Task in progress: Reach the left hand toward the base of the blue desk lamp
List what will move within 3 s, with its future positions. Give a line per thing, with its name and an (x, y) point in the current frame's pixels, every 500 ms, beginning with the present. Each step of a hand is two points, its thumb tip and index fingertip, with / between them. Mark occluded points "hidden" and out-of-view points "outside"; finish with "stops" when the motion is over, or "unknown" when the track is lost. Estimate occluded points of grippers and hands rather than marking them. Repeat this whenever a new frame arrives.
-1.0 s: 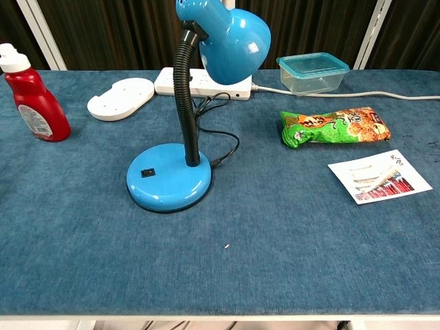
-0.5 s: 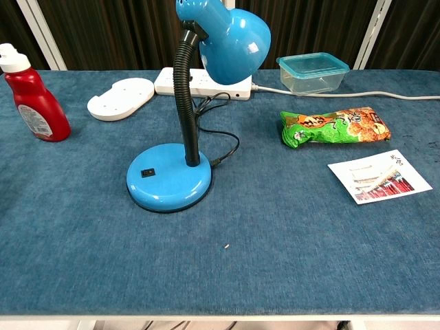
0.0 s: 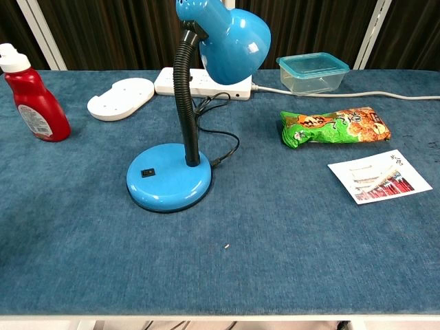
white and black five-fingered robot hand: outside (77, 197)/(122, 148) (95, 201)/(137, 158) (102, 207)/(145, 170) (102, 210)/(146, 174) (99, 211)/(143, 175) outside

